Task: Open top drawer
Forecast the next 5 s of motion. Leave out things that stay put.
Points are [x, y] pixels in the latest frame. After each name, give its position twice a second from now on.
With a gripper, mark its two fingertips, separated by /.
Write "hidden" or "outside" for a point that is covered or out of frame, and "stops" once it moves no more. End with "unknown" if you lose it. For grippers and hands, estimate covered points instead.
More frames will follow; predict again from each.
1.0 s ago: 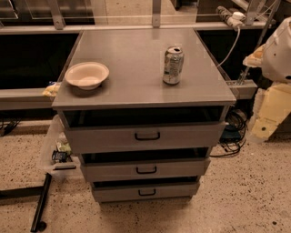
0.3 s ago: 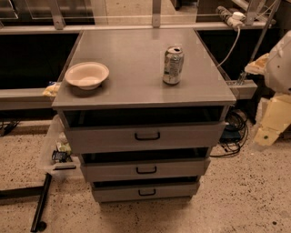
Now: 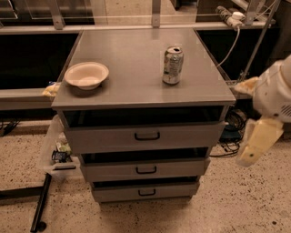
robot gripper: [235, 87]/[242, 163] [223, 98]/[225, 168] [218, 101]/[218, 170] [207, 107]/[208, 172] [198, 111]/[199, 173] [193, 114]/[195, 172] [190, 116]/[192, 170] [188, 114]/[191, 165] [187, 114]/[190, 161] [187, 114]/[190, 162] [187, 115]/[191, 163]

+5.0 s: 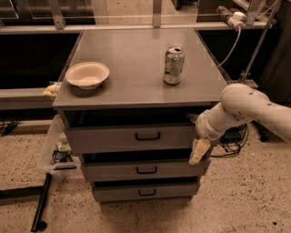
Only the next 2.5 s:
gray top drawer: [146, 134] [146, 135] [146, 137] [147, 140] [147, 143] [147, 146]
robot gripper: [187, 115]/[191, 163] [190, 117]/[194, 166] [193, 120]/[199, 169] [196, 124]/[205, 173] [199, 129]/[211, 177] [200, 132]/[215, 180]

